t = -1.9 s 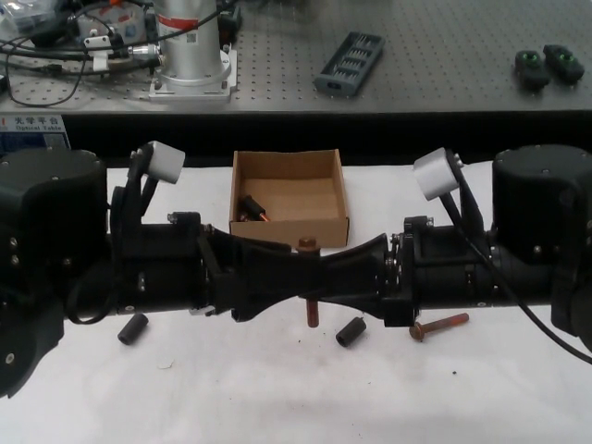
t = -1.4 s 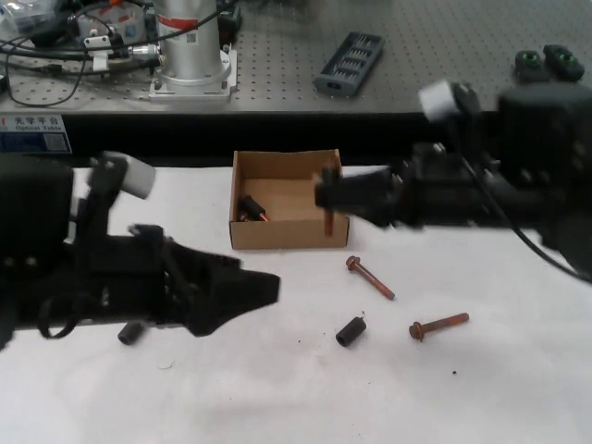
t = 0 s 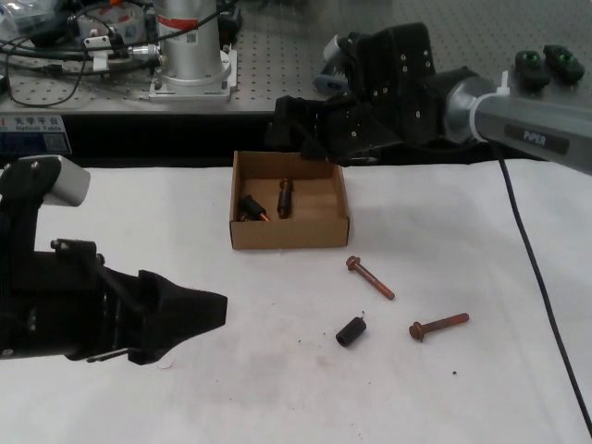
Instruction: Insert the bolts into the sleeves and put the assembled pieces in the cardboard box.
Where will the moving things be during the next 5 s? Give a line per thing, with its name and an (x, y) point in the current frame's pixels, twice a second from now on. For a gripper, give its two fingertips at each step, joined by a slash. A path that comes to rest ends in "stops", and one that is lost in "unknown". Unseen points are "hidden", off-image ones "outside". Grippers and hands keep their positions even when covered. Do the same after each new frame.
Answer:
rusty bolt: (369, 277) (369, 277) (369, 277) (369, 277) (369, 279) (345, 290) (273, 304) (233, 359) (216, 398) (211, 402) (211, 402)
robot's left gripper: (171, 300)/(210, 308) (168, 282)/(208, 292) (167, 248)/(207, 240) (179, 241)/(217, 232) (181, 242)/(219, 233) (185, 240)/(212, 230) (148, 232)/(176, 221) outside outside/(14, 237) (179, 332)/(208, 306) (206, 394)/(232, 366)
robot's right gripper: (274, 133)/(299, 146) (325, 135)/(347, 136) (342, 253)/(366, 247) (358, 272)/(377, 265) (373, 289)/(382, 285) (348, 265)/(354, 264) (256, 276)/(262, 276) (241, 359)/(246, 359) (268, 359)/(293, 356) (389, 296)/(415, 290) (455, 400)/(483, 394)

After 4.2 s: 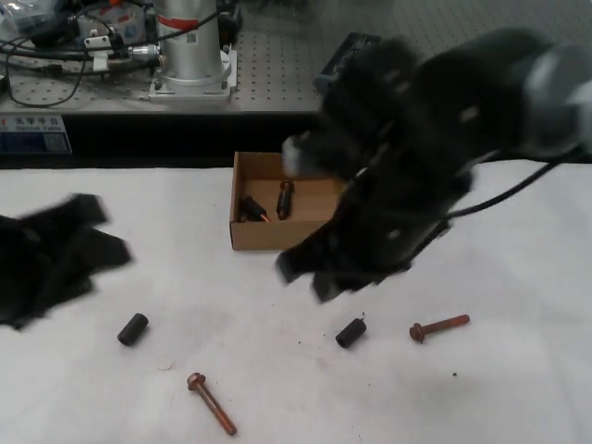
rusty bolt: (211, 402) (211, 402) (211, 402) (211, 402) (224, 402) (182, 237) (56, 212) (17, 246) (29, 242) (97, 242) (132, 247)
robot's left gripper: (56, 267)/(86, 246) (200, 381)/(228, 353) (204, 394)/(232, 367) (184, 409)/(216, 386) (201, 411)/(209, 405) (202, 253)/(211, 249) (38, 186)/(48, 180) outside/(8, 222) outside/(10, 230) (110, 215)/(117, 212) (122, 224)/(129, 221)
robot's right gripper: (336, 276)/(361, 269) (424, 350)/(450, 343) (462, 399)/(489, 395) (457, 389)/(485, 385) (448, 376)/(475, 373) (399, 329)/(425, 334) (331, 286)/(356, 304) (356, 310)/(382, 329) (349, 321)/(373, 341) (349, 331)/(360, 340) (344, 334)/(352, 337)

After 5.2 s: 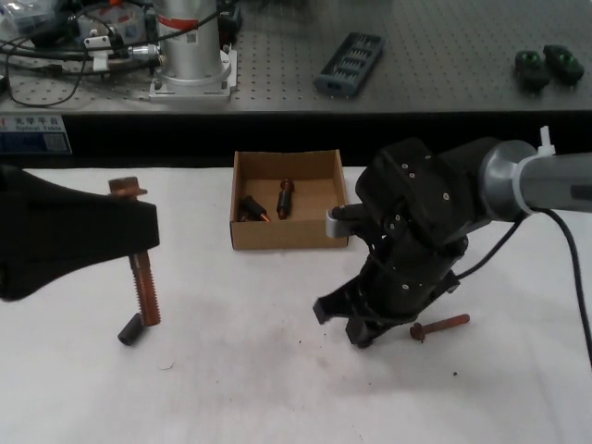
rusty bolt: (138, 250) (146, 246) (155, 241) (145, 223) (134, 233) (158, 250) (183, 249) (214, 256) (258, 262) (299, 266) (314, 263)
black sleeve: (362, 335) (369, 339) (377, 343) (375, 320) (359, 264) (326, 265) (306, 306) (301, 323) (316, 302) (330, 289) (333, 291)
robot's left gripper: (126, 226)/(133, 224) (148, 213)/(155, 211) (154, 216)/(161, 214) (153, 215)/(160, 214) (90, 180)/(99, 184) (148, 256)/(156, 260) (187, 243)/(194, 246) (201, 241)/(208, 245) (270, 258)/(277, 263) (303, 237)/(310, 243) (314, 246)/(321, 251)
robot's right gripper: (356, 333)/(364, 332) (375, 348)/(382, 345) (383, 359)/(400, 353) (383, 351)/(392, 347) (348, 202)/(357, 199) (329, 294)/(336, 288) (288, 317)/(294, 308) (297, 333)/(303, 323) (306, 320)/(312, 310) (329, 299)/(334, 290) (331, 311)/(337, 302)

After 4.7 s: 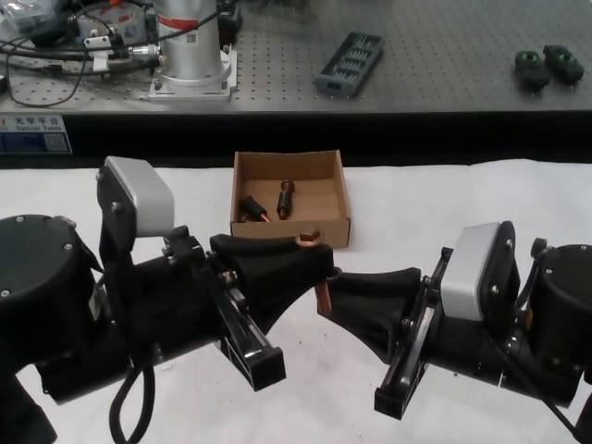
rusty bolt: (316, 270) (312, 259) (308, 250) (308, 253) (307, 255) (308, 265) (312, 269) (315, 270) (319, 266) (319, 266) (319, 281)
black sleeve: (333, 287) (332, 294) (330, 302) (320, 313) (311, 325) (313, 317) (314, 314) (314, 316) (317, 313) (319, 308) (317, 305)
robot's left gripper: (313, 246)/(320, 251) (312, 240)/(319, 245) (309, 237)/(316, 242) (308, 237)/(315, 242) (308, 240)/(315, 245) (309, 250)/(316, 255) (310, 258)/(317, 264) (319, 262)/(326, 268) (322, 261)/(328, 268) (323, 254)/(329, 261) (280, 229)/(322, 264)
robot's right gripper: (329, 299)/(334, 290) (330, 313)/(335, 304) (328, 315)/(333, 306) (324, 323)/(329, 314) (308, 340)/(312, 330) (311, 332)/(317, 321) (307, 330)/(312, 320) (305, 332)/(310, 323) (308, 332)/(312, 322) (313, 323)/(317, 314) (312, 320)/(316, 311)

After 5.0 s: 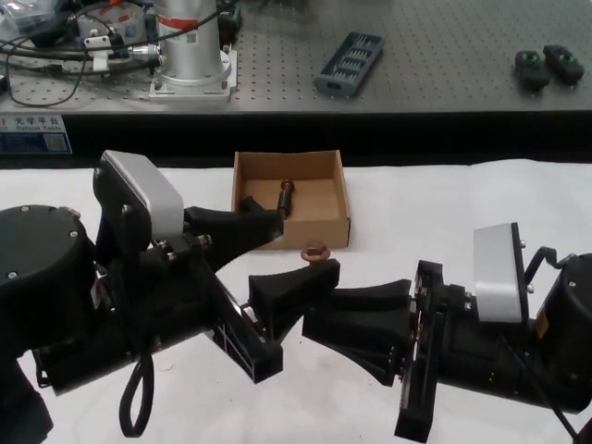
rusty bolt: (285, 199) (285, 199) (285, 199) (279, 199) (274, 199) (268, 199) (268, 199) (268, 199) (268, 199) (268, 199) hidden
black sleeve: (284, 201) (284, 201) (284, 201) (279, 201) (274, 202) (269, 203) (269, 203) (269, 203) (269, 203) (269, 203) hidden
rusty bolt: (319, 281) (310, 213) (295, 159) (304, 177) (314, 194) (323, 212) (319, 211) (318, 210) (318, 210) (318, 210) hidden
black sleeve: (317, 305) (307, 214) (294, 154) (303, 174) (313, 194) (322, 214) (319, 213) (317, 213) (317, 213) (317, 213) hidden
rusty bolt: hidden (438, 327) (438, 327) (438, 327) (438, 327) (438, 327) (439, 327) (438, 324) (437, 321) (436, 325) (376, 343)
robot's left gripper: (280, 229)/(322, 264) (156, 140)/(206, 174) (130, 309)/(169, 333) (124, 363)/(152, 378) (133, 374)/(159, 390) (145, 349)/(169, 367) (148, 333)/(173, 352) (151, 336)/(175, 355) (160, 346)/(182, 364) (161, 348)/(183, 364) (151, 313)/(175, 325)
robot's right gripper: (312, 320)/(316, 311) (317, 237)/(322, 231) (291, 171)/(297, 169) (297, 155)/(304, 155) (303, 196)/(322, 193) (435, 233)/(445, 214) (458, 305)/(464, 283) (429, 331)/(430, 306) (423, 322)/(425, 297) (437, 334)/(437, 321) (383, 312)/(387, 310)

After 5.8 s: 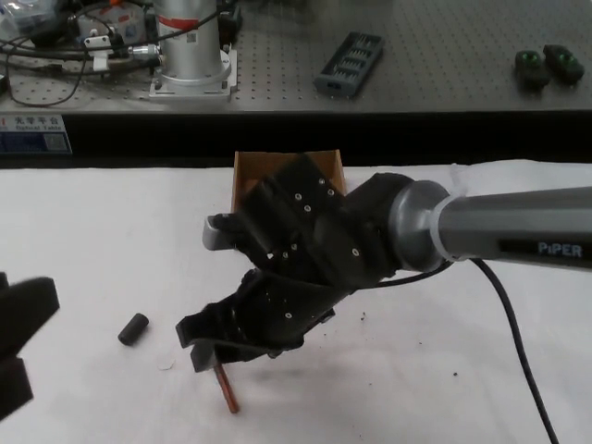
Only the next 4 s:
black sleeve: (133, 329) (133, 329) (133, 329) (134, 331) (171, 311) (262, 255) (350, 315) (377, 372) (399, 413)
robot's left gripper: outside/(34, 281) (99, 269)/(134, 276) (136, 288)/(166, 298) (120, 324)/(147, 335) (137, 335)/(151, 340) (246, 261)/(261, 255) (367, 326)/(380, 314) (357, 366)/(396, 332) (319, 386)/(358, 353)
robot's right gripper: (212, 356)/(227, 353) (310, 286)/(336, 272) (480, 336)/(509, 320) (497, 366)/(527, 351) (497, 366)/(527, 351) (504, 351)/(536, 336) (517, 340)/(549, 325) stops

